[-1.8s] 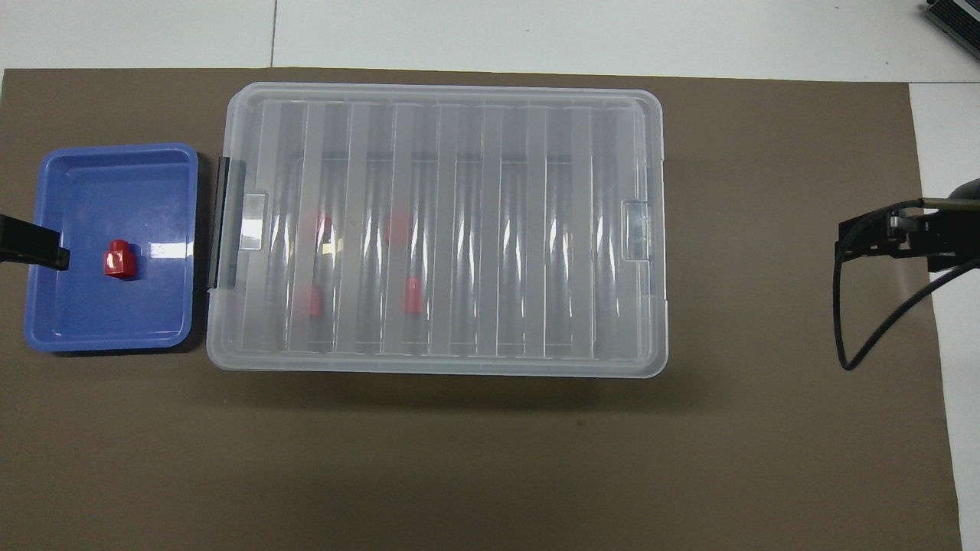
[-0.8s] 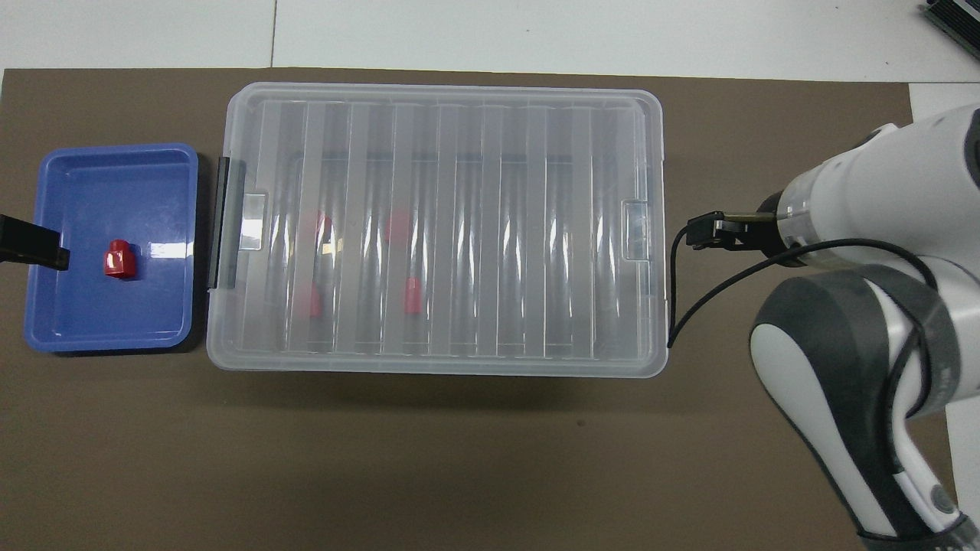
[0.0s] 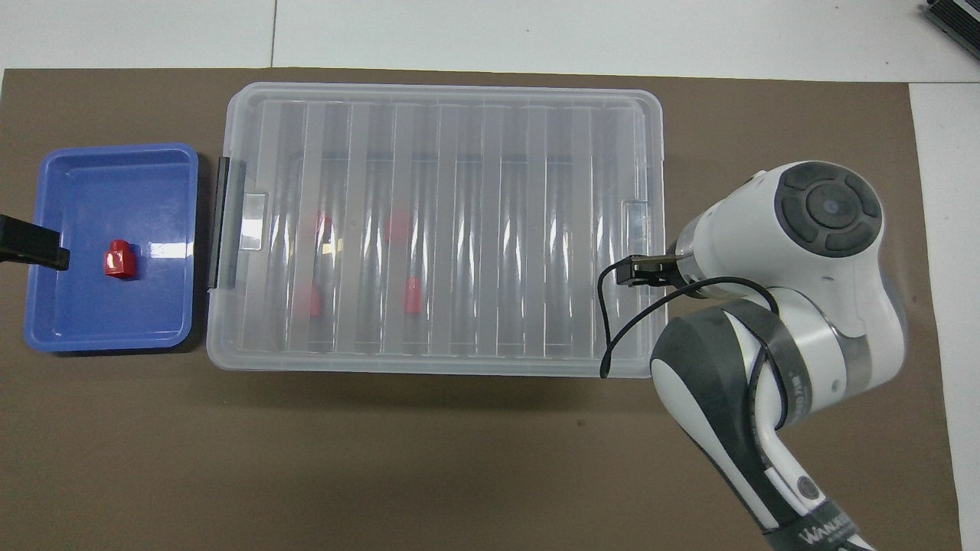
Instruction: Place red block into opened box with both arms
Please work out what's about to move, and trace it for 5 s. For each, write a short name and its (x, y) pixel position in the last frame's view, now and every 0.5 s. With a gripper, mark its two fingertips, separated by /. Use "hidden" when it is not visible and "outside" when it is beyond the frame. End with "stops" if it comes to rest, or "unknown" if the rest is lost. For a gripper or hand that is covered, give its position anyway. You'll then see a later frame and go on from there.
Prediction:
clear plastic box lid: (441, 230) (454, 230) (503, 230) (561, 232) (603, 233) (611, 233) stops
red block: (119, 260) (119, 260) (119, 260) (119, 260) (119, 260) (119, 260) (119, 260) (119, 260) (119, 260) (118, 260) (100, 251)
robot's left gripper: (57, 258)/outside (57, 258)/outside (57, 258)/outside (52, 260)/outside (22, 250)/outside (32, 250)/outside (88, 247)/(24, 257) (133, 250)/(77, 252) (134, 252)/(83, 253) (130, 260)/(99, 260) (119, 261)/(97, 262)
robot's right gripper: (698, 279)/(635, 279) (720, 278)/(658, 283) (772, 268)/(711, 281) (825, 265)/(769, 291) (860, 261)/(811, 297) (864, 260)/(816, 298) (870, 260)/(823, 298) (870, 266)/(806, 294) (849, 269)/(774, 268) (902, 242)/(817, 228) (928, 243)/(840, 227)

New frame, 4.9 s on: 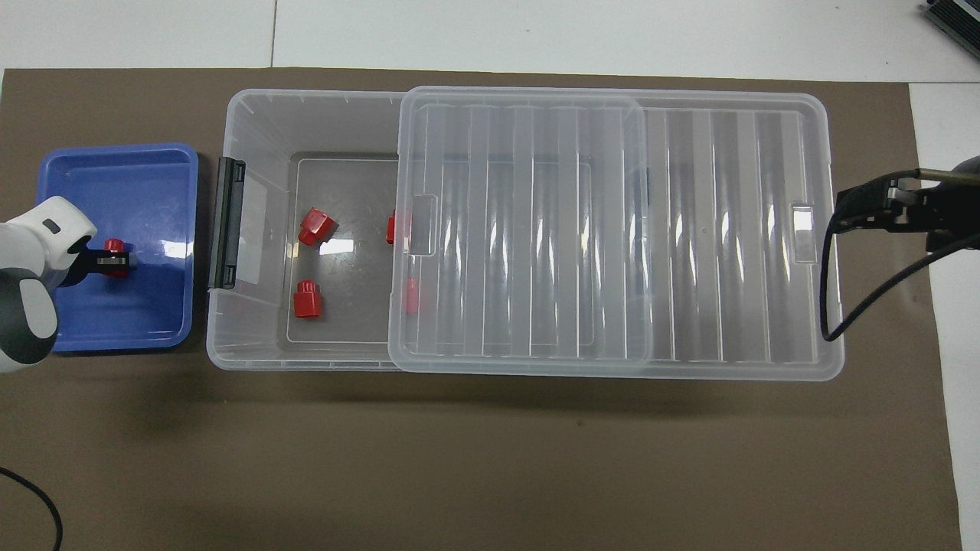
red block: (115, 257) (80, 237) (186, 221) (274, 223) (319, 242) (348, 263) stops
robot's left gripper: (123, 260)/(101, 260) (85, 228)/(60, 233) (199, 209)/(175, 221) (298, 205)/(276, 217) (332, 233)/(311, 242) (355, 259)/(335, 266) (358, 266)/(339, 272) (360, 264)/(341, 270) (362, 262)/(341, 269) (366, 260)/(335, 271) (360, 260)/(328, 272)
robot's right gripper: (929, 241)/(840, 225) (926, 248)/(837, 232) (927, 251)/(838, 238) (931, 251)/(843, 238) (922, 255)/(836, 243) (917, 251)/(833, 238) (885, 243)/(847, 237) (883, 224)/(882, 224) (880, 213)/(879, 213) (855, 213)/(855, 213) (846, 216)/(845, 216)

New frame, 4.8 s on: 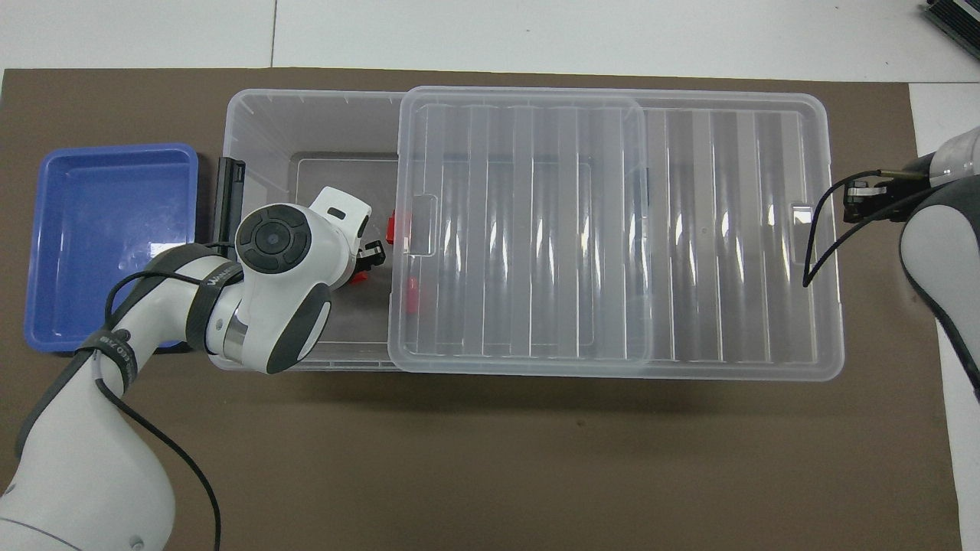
clear plastic box lid: (616, 233) (616, 233) (609, 233) (560, 233) (501, 231) (465, 231) (447, 230) stops
robot's left gripper: (364, 262)/(332, 273) (351, 257)/(317, 269) (268, 231)/(225, 245) (105, 233)/(41, 245) (59, 248)/outside (49, 249)/outside (41, 246)/outside (54, 249)/outside (73, 250)/outside stops
robot's right gripper: (850, 215)/(849, 215) (843, 219)/(842, 219) (833, 218)/(832, 218) (784, 223)/(784, 223) (726, 238)/(725, 238) (690, 249)/(689, 249) (675, 254)/(674, 254) (668, 256)/(667, 256) (688, 255)/(688, 256) (769, 252)/(751, 251) (865, 243)/(784, 236)

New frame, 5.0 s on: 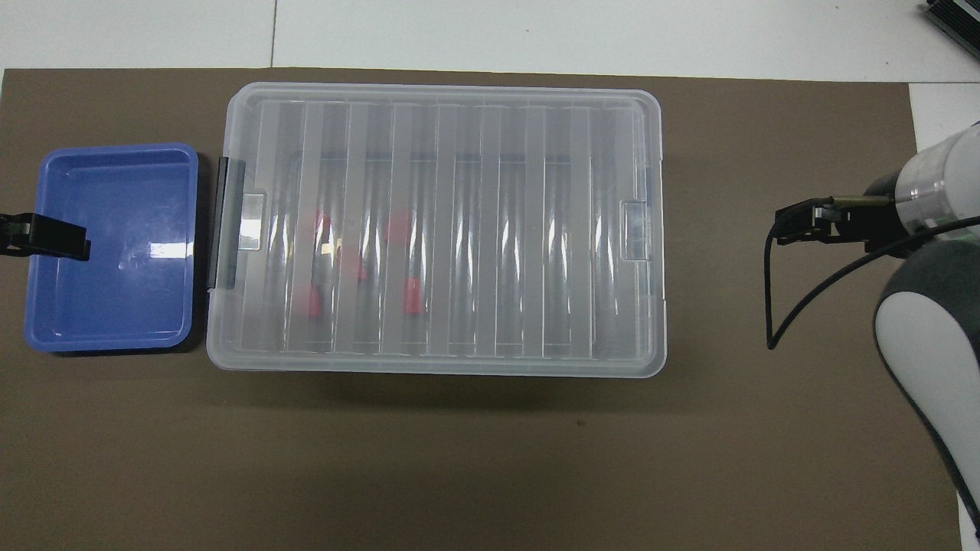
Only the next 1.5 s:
robot's right gripper: (866, 243)/(785, 236) (906, 255)/(817, 246) (907, 265)/(819, 255) (909, 268)/(821, 257)

